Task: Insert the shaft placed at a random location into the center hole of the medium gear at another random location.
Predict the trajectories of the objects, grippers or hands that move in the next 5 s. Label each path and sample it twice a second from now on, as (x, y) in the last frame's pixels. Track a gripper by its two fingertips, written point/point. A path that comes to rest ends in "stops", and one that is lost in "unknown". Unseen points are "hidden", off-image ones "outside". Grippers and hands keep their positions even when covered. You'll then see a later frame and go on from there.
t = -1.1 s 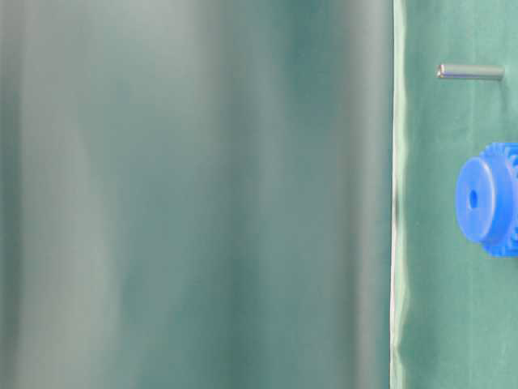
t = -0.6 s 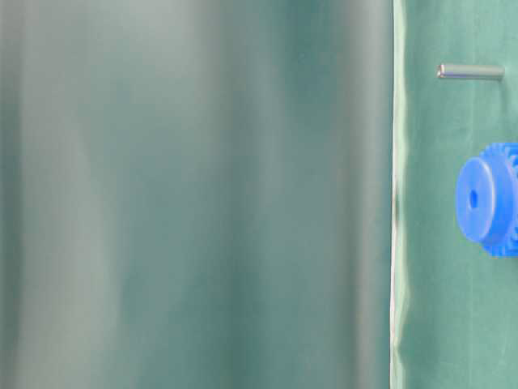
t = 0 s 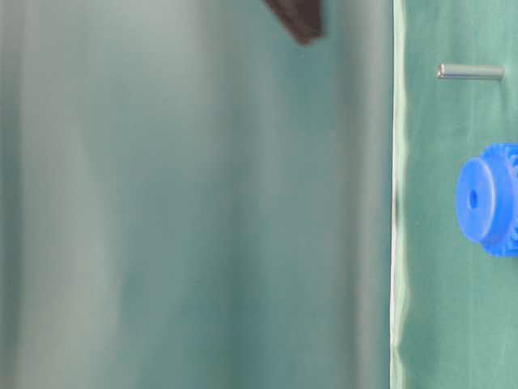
silver metal shaft: (471, 72) (471, 72) (471, 72) (459, 72) (393, 73) (383, 87) (395, 145) (412, 197) (417, 204) (438, 204) (427, 203)
black robot gripper: (304, 42)/(317, 35) (354, 57)/(360, 51) (404, 71)/(402, 68) (432, 83)/(425, 81) (364, 83)/(360, 80) (355, 98)/(351, 95) (365, 157)/(360, 154) (379, 211)/(375, 207) (384, 218)/(380, 215) (404, 220)/(400, 216) (392, 218)/(388, 215)

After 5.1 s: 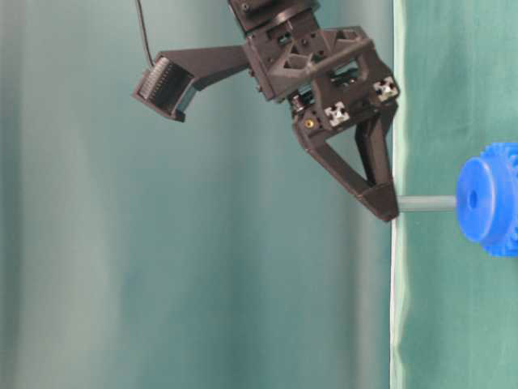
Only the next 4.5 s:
silver metal shaft: (424, 203) (435, 204) (444, 206) (432, 199) (441, 201) (462, 200) (484, 199) (489, 199) stops
black robot gripper: (389, 218)/(385, 215) (399, 219)/(395, 216) (412, 224)/(408, 221) (398, 217)/(394, 214) (407, 218)/(403, 215) (435, 216)/(429, 213) (462, 214)/(454, 210) (445, 207)/(431, 202) (417, 199)/(399, 192) (402, 194)/(381, 186)

